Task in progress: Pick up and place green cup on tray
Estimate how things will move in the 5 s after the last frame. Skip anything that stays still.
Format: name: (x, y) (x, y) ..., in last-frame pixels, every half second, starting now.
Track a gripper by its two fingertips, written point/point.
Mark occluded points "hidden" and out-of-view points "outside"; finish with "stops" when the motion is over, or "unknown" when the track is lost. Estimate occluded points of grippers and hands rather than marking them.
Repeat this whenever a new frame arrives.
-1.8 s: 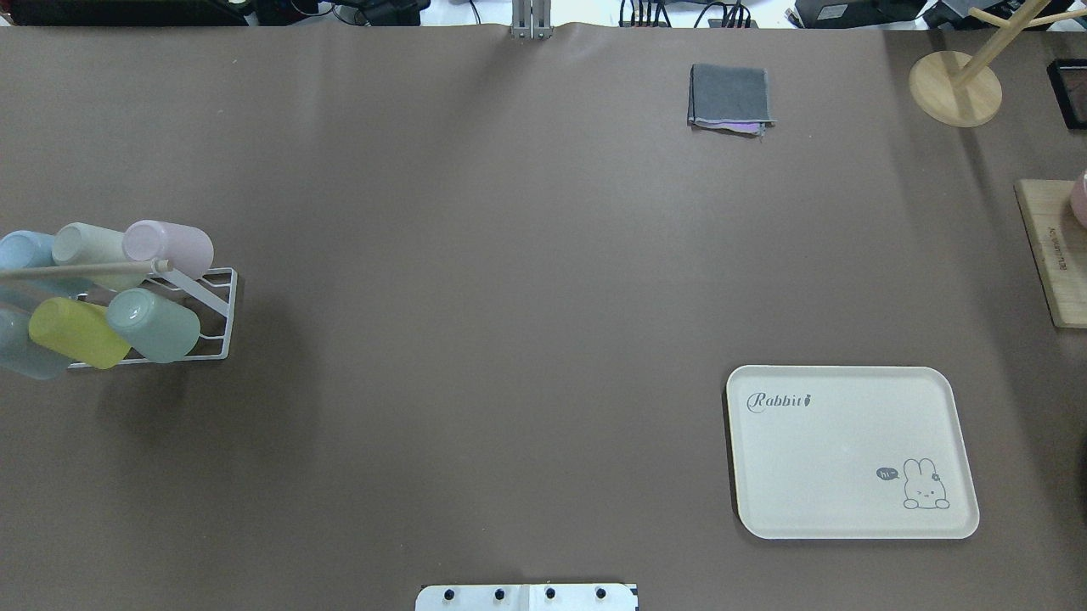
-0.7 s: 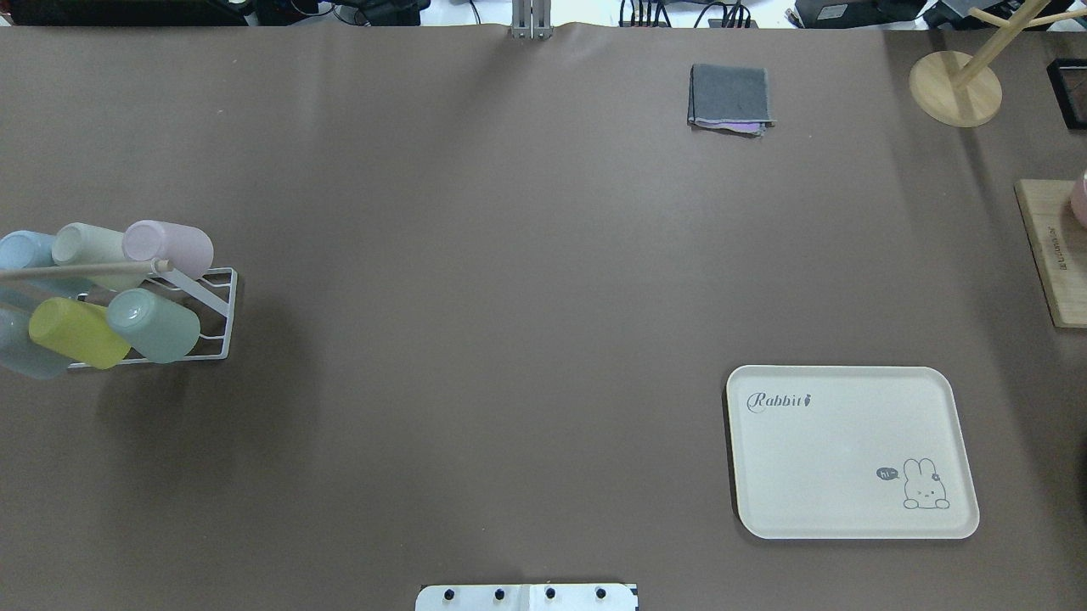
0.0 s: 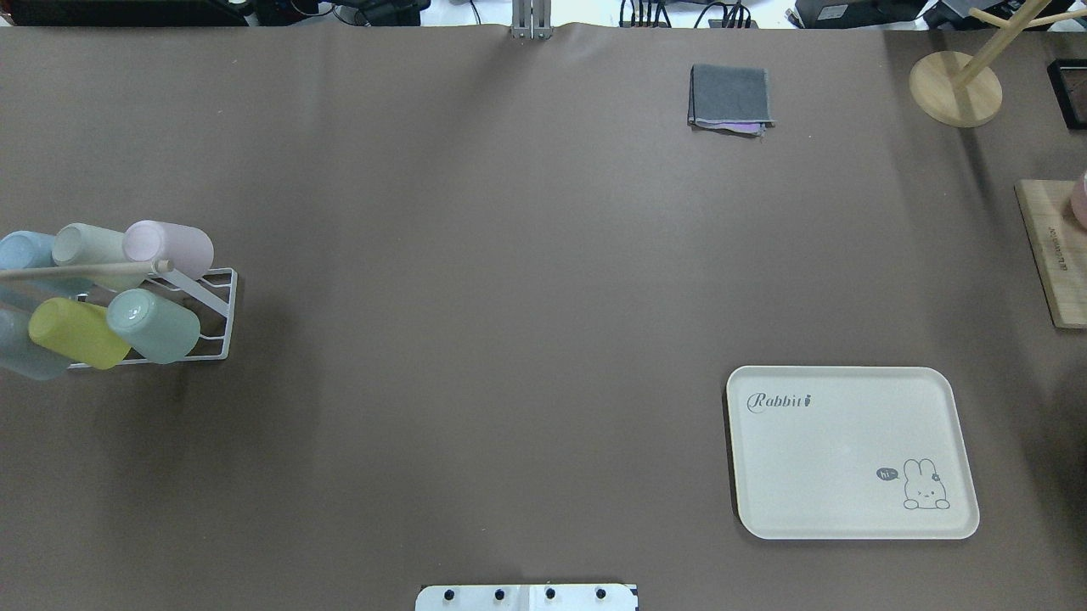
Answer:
robot's left gripper: outside outside outside outside outside outside/(49, 255) (37, 320)/(125, 305) (105, 344)/(189, 348) (133, 397)/(214, 418) (139, 425)/(210, 467) (124, 373)/(168, 438)
robot's right gripper: outside outside (1039, 363)/outside (1023, 405)/outside (1004, 424)/(1072, 415) (952, 422)/(1022, 420) (934, 433)/(1000, 432) (943, 442)/(984, 442) (951, 448)/(985, 448) stops

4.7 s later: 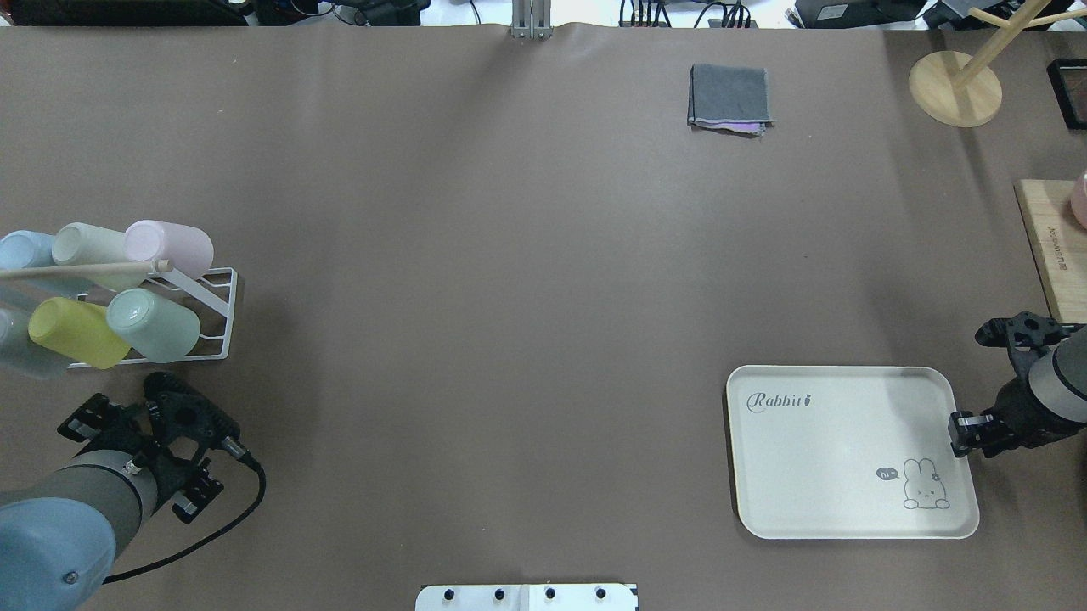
white rabbit tray: (851, 451) (852, 451) (853, 451) (855, 451) (858, 451) (857, 449) (852, 445) (848, 440) (848, 432) (849, 425) (790, 404)
robot's left gripper: (135, 412)/(200, 462) (120, 365)/(150, 434) (142, 359)/(118, 420) (169, 365)/(118, 413) (186, 360)/(121, 396) (192, 357)/(123, 385) (187, 349)/(114, 373) (183, 344)/(109, 367) (187, 326)/(112, 348) (207, 311)/(135, 332) (209, 310)/(138, 332)
robot's right gripper: (956, 450)/(984, 450) (954, 449)/(981, 449) (956, 449)/(977, 449) (959, 449)/(973, 449) (963, 448)/(967, 448) (962, 447)/(966, 447) (958, 447)/(962, 447) (959, 437)/(963, 437) (964, 425)/(967, 426) (970, 422)/(974, 423) (962, 409)/(965, 409)

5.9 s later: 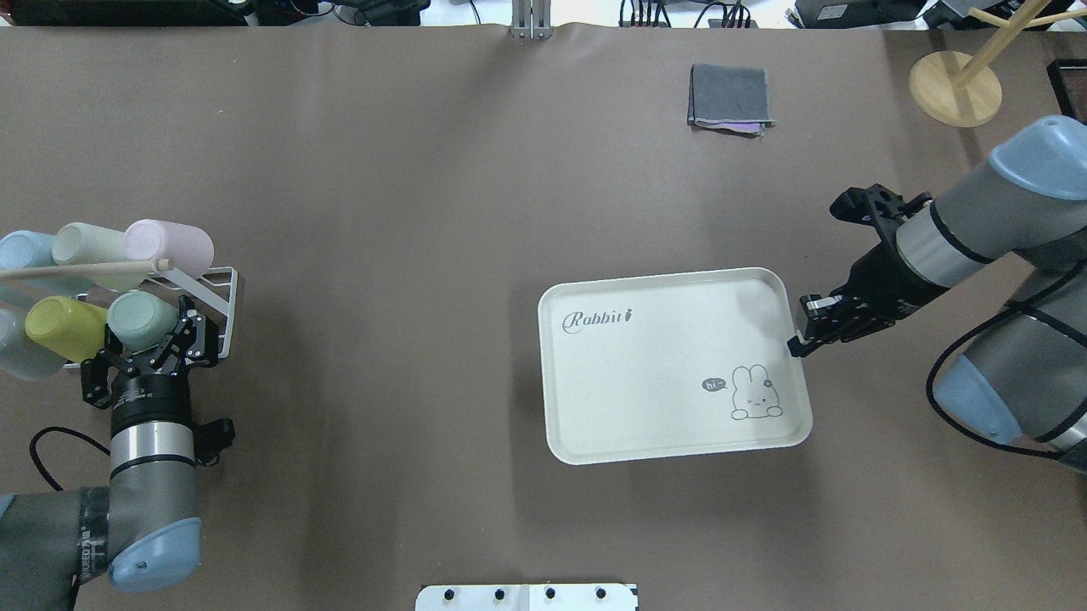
white rabbit tray: (673, 365) (605, 365) (537, 366) (480, 368) (474, 379) (478, 383) stops
green cup: (149, 322) (147, 324) (145, 325) (143, 325) (144, 322) (133, 309) (119, 296) (102, 287) (93, 276) (131, 274) (181, 275)
robot's left gripper: (184, 299)/(116, 323) (179, 305)/(112, 329) (185, 304)/(118, 327) (183, 303)/(120, 323) (183, 300)/(125, 319) (176, 289)/(118, 308) (165, 275)/(106, 295) (151, 266)/(90, 286) (145, 257)/(82, 278) (165, 246)/(110, 270) (216, 241)/(193, 276)
robot's right gripper: (794, 351)/(797, 351) (708, 357)/(711, 357) (638, 355)/(641, 355) (597, 360)/(600, 360) (592, 369)/(596, 369) (582, 353)/(622, 358) (616, 328)/(675, 336) (700, 334)/(758, 339) (791, 330)/(844, 325) (905, 289)/(958, 275) (1028, 280)/outside

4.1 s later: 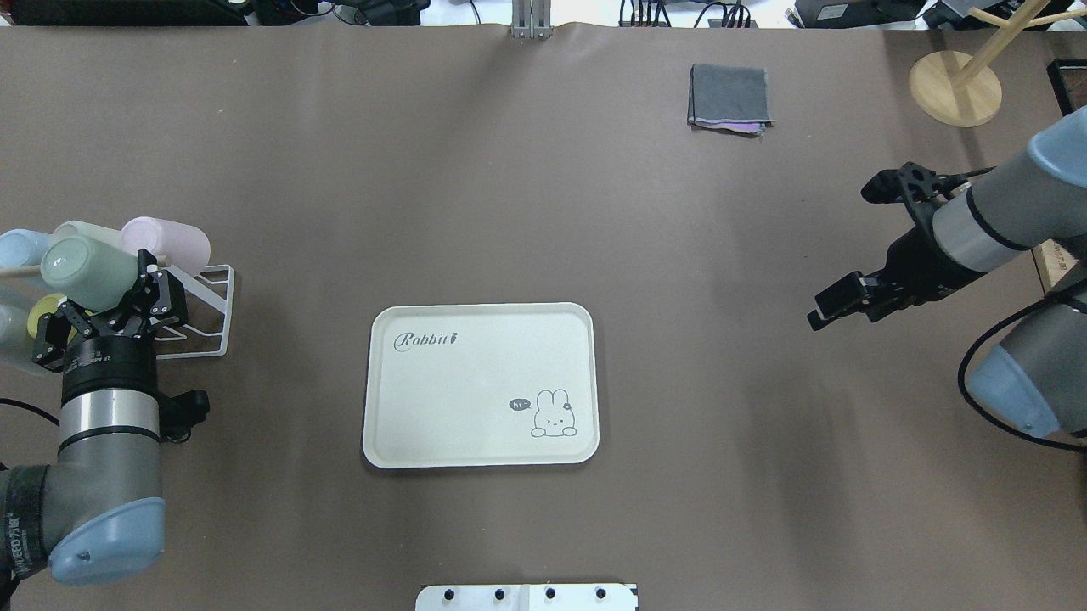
green cup: (92, 273) (141, 274) (192, 275) (258, 298) (343, 303) (378, 313) (405, 322) (428, 330) (451, 335) (459, 336) (462, 336)
robot's left gripper: (145, 254)/(82, 276) (173, 245)/(124, 271) (224, 242)/(211, 278) (254, 267)/(284, 301) (328, 275)/(372, 302) (367, 293)/(416, 311) (379, 310)/(430, 324) (406, 315)/(457, 328) (431, 317)/(481, 330) (438, 317)/(492, 331) (438, 318)/(494, 334)
robot's right gripper: (813, 323)/(865, 315) (932, 282)/(987, 266) (1050, 282)/outside outside outside outside outside outside outside stops

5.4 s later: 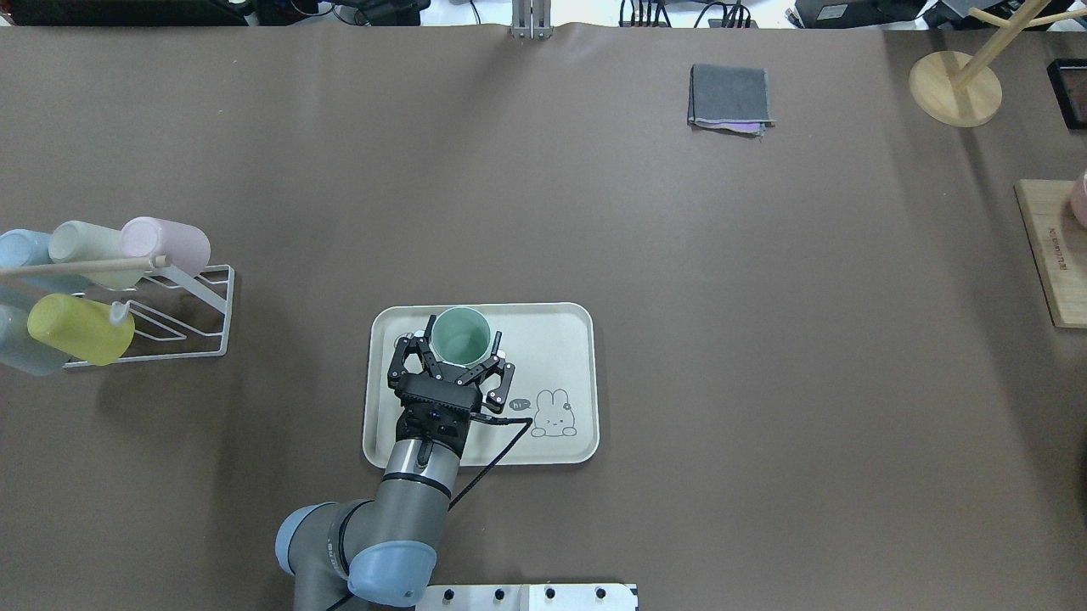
robot's left gripper: (437, 320)/(496, 335) (436, 316)/(499, 332) (434, 305)/(499, 321) (427, 289)/(495, 308) (407, 274)/(477, 298) (367, 232)/(434, 261) (304, 134)/(371, 165) (195, 67)/(263, 93) (43, 54)/(115, 60) outside outside

